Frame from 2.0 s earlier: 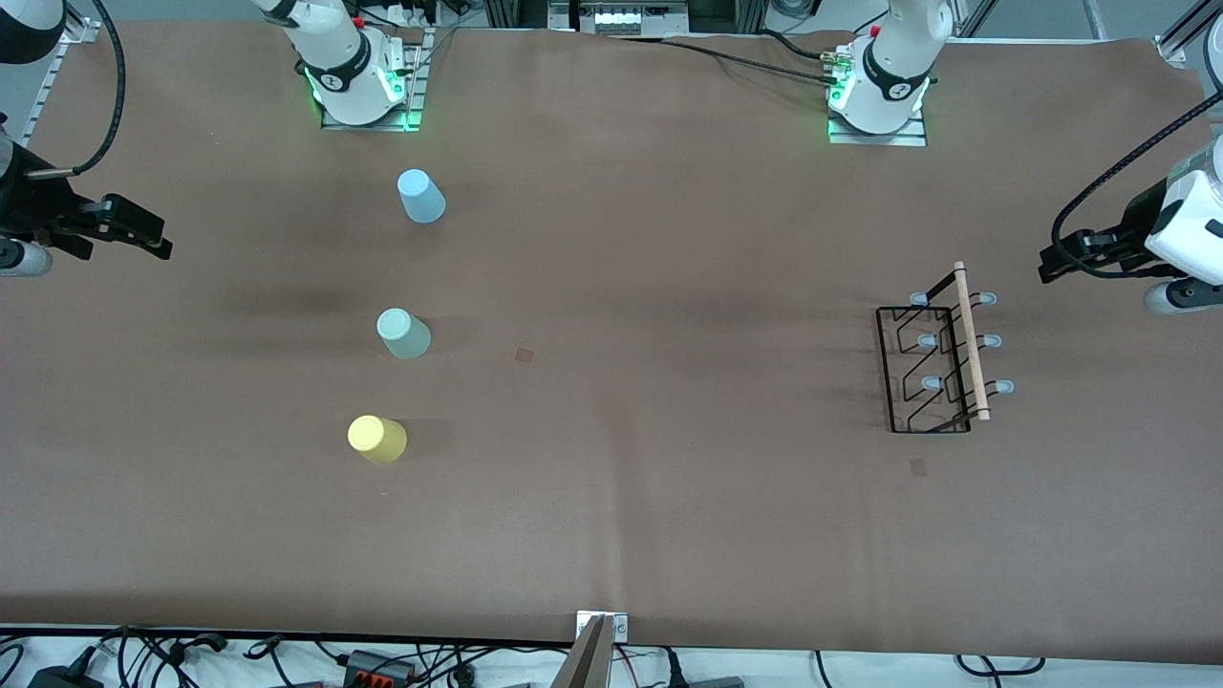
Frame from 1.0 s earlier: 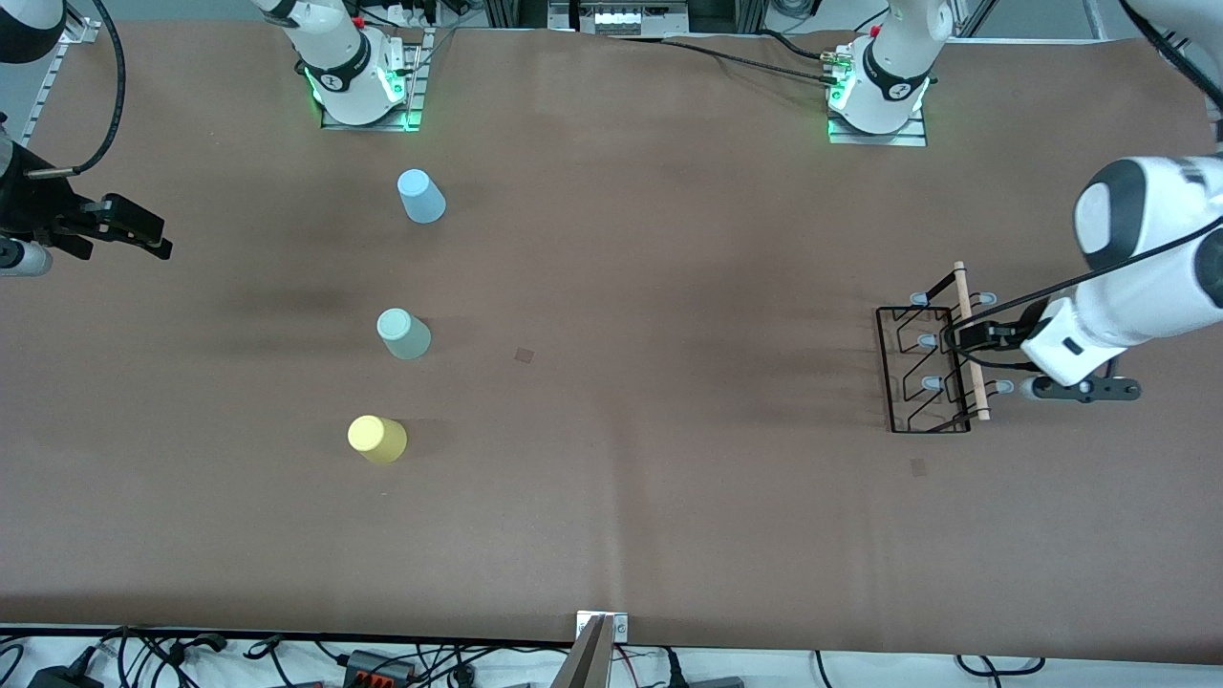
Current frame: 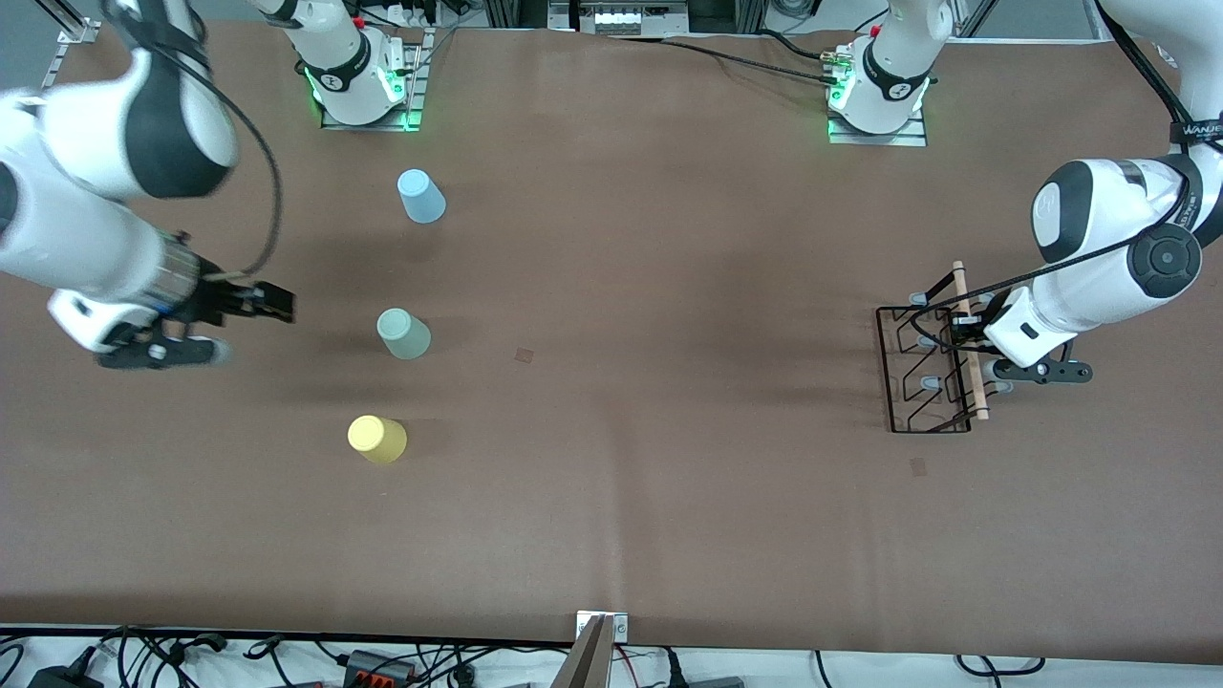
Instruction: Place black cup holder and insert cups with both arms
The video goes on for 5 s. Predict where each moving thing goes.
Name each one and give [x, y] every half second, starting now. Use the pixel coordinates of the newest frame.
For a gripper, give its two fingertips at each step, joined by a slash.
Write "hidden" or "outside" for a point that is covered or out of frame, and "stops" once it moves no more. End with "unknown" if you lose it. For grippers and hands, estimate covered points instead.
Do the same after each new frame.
black wire cup holder with wooden handle: [940, 357] [858, 330] [737, 310] [675, 304] [612, 299] stops
pale green cup: [403, 333] [403, 333] [403, 333] [403, 333] [403, 333] [403, 333] [403, 333] [411, 337] [488, 298] [571, 242] hidden
robot's left gripper: [955, 337]/[969, 338] [878, 306]/[888, 307] [717, 259]/[728, 261] [635, 272]/[645, 273] [600, 265]/[610, 266] [595, 273]/[616, 275] [663, 281]/[727, 276] [781, 328]/[846, 324] [945, 339]/[1019, 342] [1053, 281]/[1134, 281] [1020, 265]/[1093, 263]
robot's right gripper: [223, 319]/[287, 316] [307, 335]/[366, 335] [340, 327]/[392, 332] [368, 320]/[418, 327] [371, 317]/[419, 325] [373, 321]/[421, 328] [376, 323]/[418, 330] [376, 329]/[412, 334] [454, 284]/[493, 284] [547, 221]/[587, 222] [552, 222]/[591, 224]

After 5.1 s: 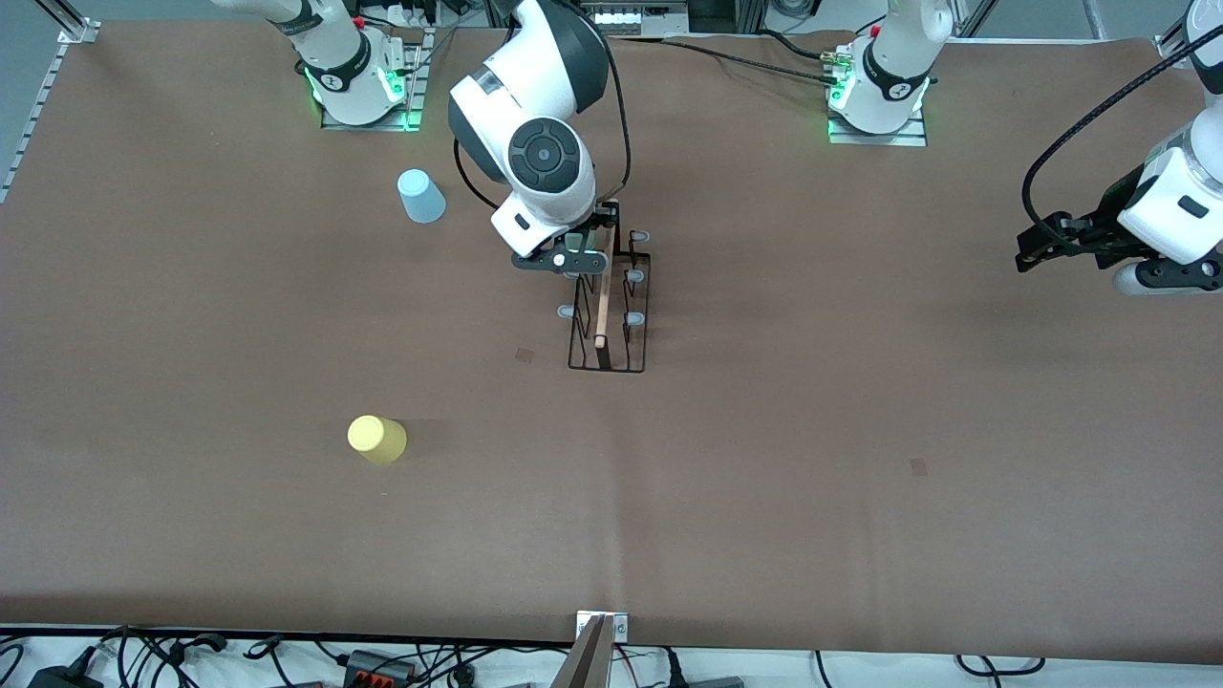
yellow cup: [376, 438] [376, 438] [376, 438] [376, 438] [377, 438] [378, 438] [380, 438] [411, 419] [468, 385] [525, 350] [557, 333]
robot's left gripper: [1021, 266]/[1095, 264] [999, 267]/[1073, 267] [973, 229]/[1047, 235] [940, 201]/[1010, 214] [947, 192]/[1016, 205] [950, 209]/[1018, 219] [958, 243]/[1024, 250] [1025, 259]/[1097, 259] [1027, 258]/[1102, 259] [1056, 255]/[1130, 251] [1030, 252]/[1103, 251]
robot's right gripper: [552, 222]/[590, 224] [551, 222]/[588, 225] [545, 231]/[597, 235] [426, 318]/[482, 336] [347, 408]/[399, 427] [336, 441]/[389, 451] [336, 441]/[389, 446] [351, 439]/[386, 442] [389, 414]/[430, 412] [499, 345]/[541, 344] [530, 323]/[571, 323]

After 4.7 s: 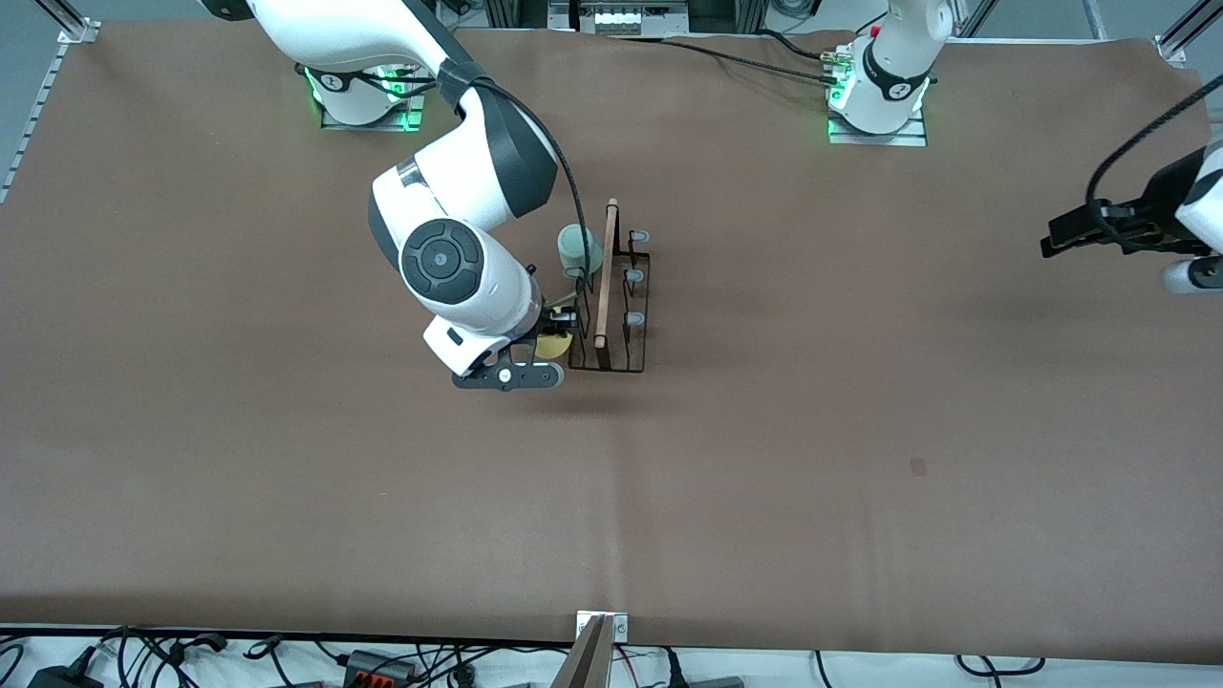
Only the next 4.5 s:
yellow cup: [548, 336] [563, 330] stops
robot's left gripper: [1045, 250]/[1119, 248] [1027, 258]/[1099, 257] [1014, 284]/[1083, 283] [1016, 289]/[1087, 289] [984, 283]/[1063, 286] [1010, 286]/[1091, 285] [1034, 288]/[1112, 288] [1035, 289]/[1113, 289] [1040, 290]/[1117, 289] [1045, 290]/[1123, 291]
robot's right gripper: [519, 332]/[560, 332] [538, 318]/[578, 317] [542, 320]/[582, 319] [543, 326]/[583, 326] [502, 334]/[563, 337] [334, 338]/[406, 345] [179, 355]/[253, 363] [54, 328]/[131, 334] [75, 301]/[151, 306] [91, 252]/[164, 254]

